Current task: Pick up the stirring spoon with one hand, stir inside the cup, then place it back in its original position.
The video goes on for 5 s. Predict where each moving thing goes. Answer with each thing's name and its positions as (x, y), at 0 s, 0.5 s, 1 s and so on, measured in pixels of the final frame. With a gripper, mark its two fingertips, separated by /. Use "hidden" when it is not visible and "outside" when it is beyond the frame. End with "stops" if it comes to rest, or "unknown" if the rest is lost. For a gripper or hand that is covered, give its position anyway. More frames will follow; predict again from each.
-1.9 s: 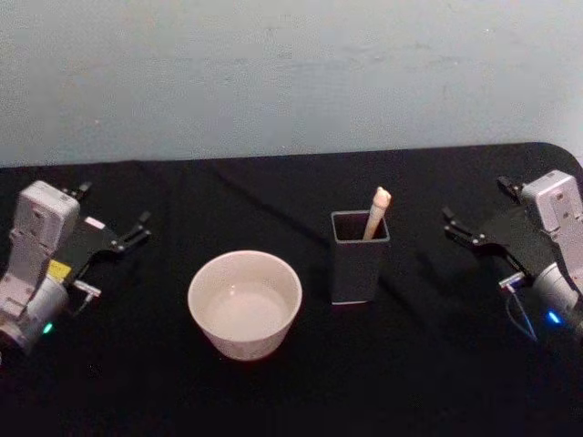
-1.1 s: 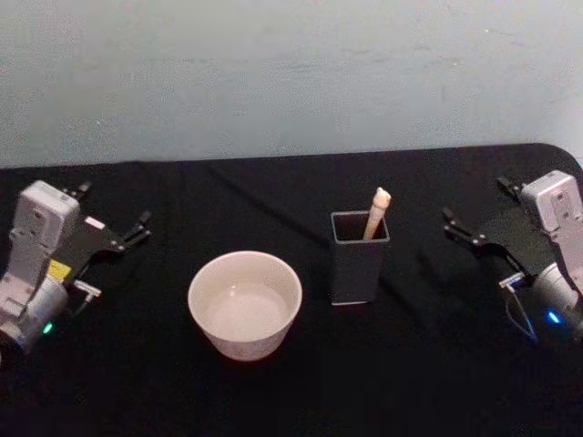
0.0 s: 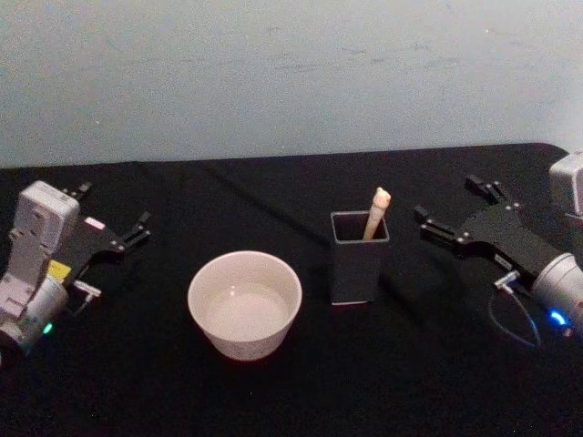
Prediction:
metal spoon with beige handle: (367, 239) (367, 239) (367, 239) (367, 239) (367, 239) (367, 239) (367, 239) (368, 239) (370, 239) (369, 237) (375, 215)
robot's right gripper: (424, 209)/(474, 180) (388, 215)/(434, 184) (367, 212)/(411, 183) (361, 209)/(404, 182) (358, 212)/(400, 185) (358, 212)/(400, 186) (365, 206)/(391, 190) (375, 202)/(385, 195) (375, 202)/(385, 195) (374, 201)/(384, 195) (383, 176)/(393, 170)

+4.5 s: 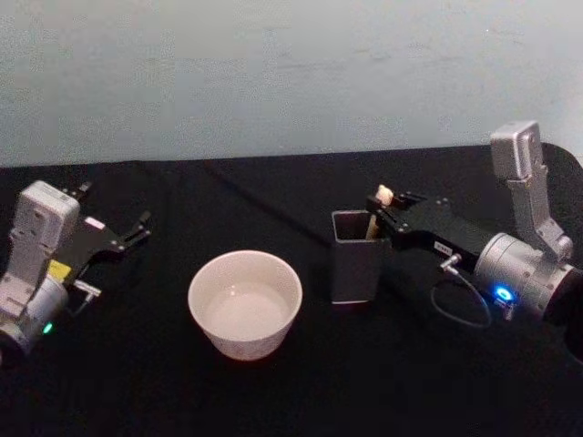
metal spoon with beige handle: (369, 237) (375, 215) (379, 174) (376, 136) (334, 151) (289, 187) (269, 237) (260, 268) (252, 279) (244, 276) (258, 262)
robot's right gripper: (374, 201)/(384, 195) (383, 176)/(393, 170) (393, 133)/(403, 127) (395, 92)/(406, 87) (353, 102)/(363, 96) (300, 140)/(310, 132) (273, 194)/(281, 184) (261, 234)/(269, 222) (239, 256)/(246, 244) (224, 246)/(232, 234) (245, 225)/(253, 214)

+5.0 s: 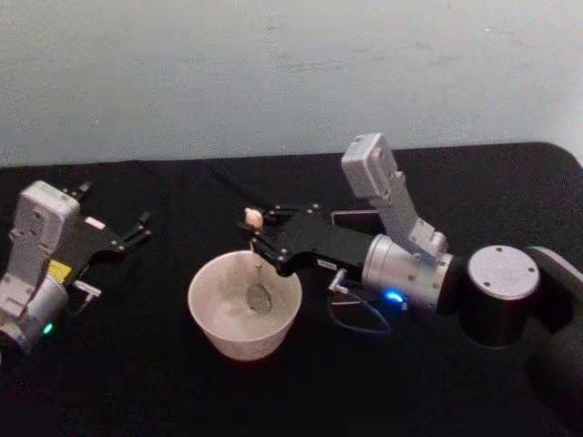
metal spoon with beige handle: (258, 262) (271, 279) (247, 291) (241, 269) (248, 254) (265, 266) (264, 279) (245, 289) (256, 270) (267, 252) (255, 259)
robot's right gripper: (245, 225)/(253, 214) (261, 240)/(269, 229) (240, 256)/(248, 244) (217, 231)/(225, 221) (241, 209)/(250, 200) (266, 219)/(274, 209) (259, 250)/(267, 239) (231, 255)/(238, 243) (225, 231)/(233, 220) (258, 215)/(266, 205) (274, 237)/(281, 226)

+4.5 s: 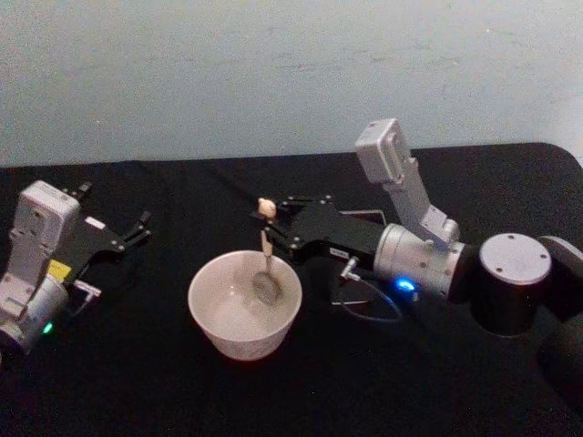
metal spoon with beige handle: (267, 252) (255, 259) (243, 266) (236, 266) (263, 259) (266, 274) (258, 264) (277, 234) (303, 202) (329, 169) (347, 180)
robot's right gripper: (258, 215)/(266, 205) (274, 237)/(281, 226) (243, 261)/(250, 249) (229, 231)/(236, 220) (257, 220)/(264, 209) (265, 238)/(272, 227) (252, 227)/(260, 216) (259, 208)/(267, 198) (293, 151)/(303, 143) (340, 123)/(350, 116) (384, 126)/(394, 118)

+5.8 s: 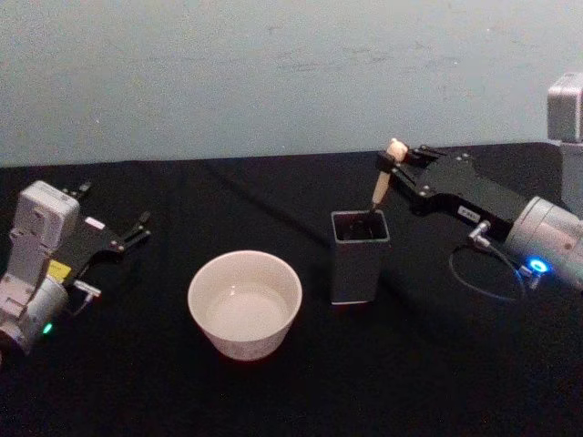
metal spoon with beige handle: (376, 198) (369, 216) (365, 230) (364, 235) (364, 238) (364, 238) (369, 238) stops
robot's right gripper: (385, 155)/(395, 148) (377, 175)/(386, 169) (371, 190)/(380, 185) (372, 198)/(381, 192) (372, 201)/(381, 195) (372, 200)/(381, 195) (369, 201)/(383, 193) (359, 207)/(391, 187) (374, 162)/(420, 141) (415, 163)/(470, 144) (416, 216)/(468, 198)

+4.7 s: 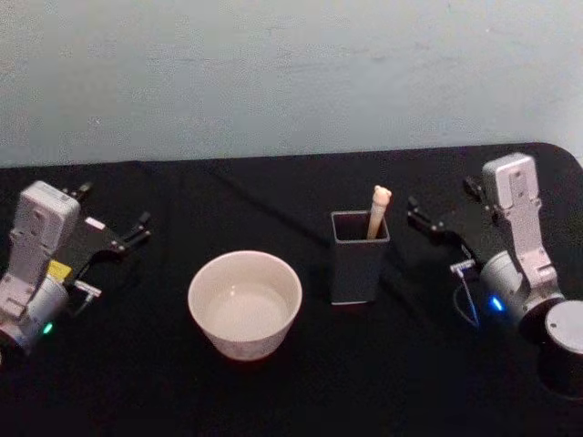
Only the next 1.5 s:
robot's right gripper: (416, 197)/(469, 178) (416, 216)/(467, 197) stops

